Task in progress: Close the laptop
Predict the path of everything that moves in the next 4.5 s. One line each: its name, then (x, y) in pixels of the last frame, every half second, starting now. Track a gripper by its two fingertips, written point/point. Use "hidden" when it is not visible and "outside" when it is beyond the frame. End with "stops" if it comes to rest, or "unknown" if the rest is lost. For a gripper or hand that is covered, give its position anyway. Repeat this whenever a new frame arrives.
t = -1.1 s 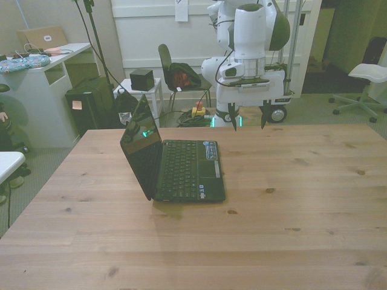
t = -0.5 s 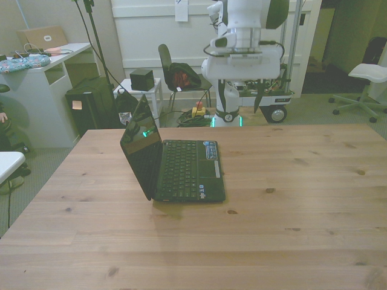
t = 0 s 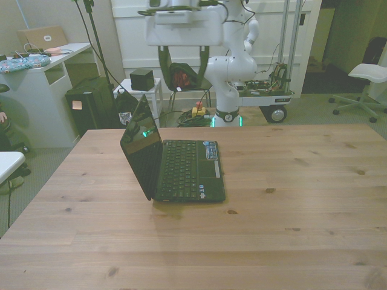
black laptop: (172, 161) (172, 161) (172, 161) (172, 161) (172, 161) (172, 161) (172, 161) (178, 161) (188, 165) (189, 170)
robot gripper: (169, 89)/(199, 88) (115, 83)/(139, 83) (88, 100)/(110, 101) (97, 120)/(123, 121) (103, 123)/(122, 124) (112, 124)/(124, 124) (121, 125)/(127, 125) (144, 129)/(147, 129) (186, 143)/(189, 143) (197, 161)/(200, 161)

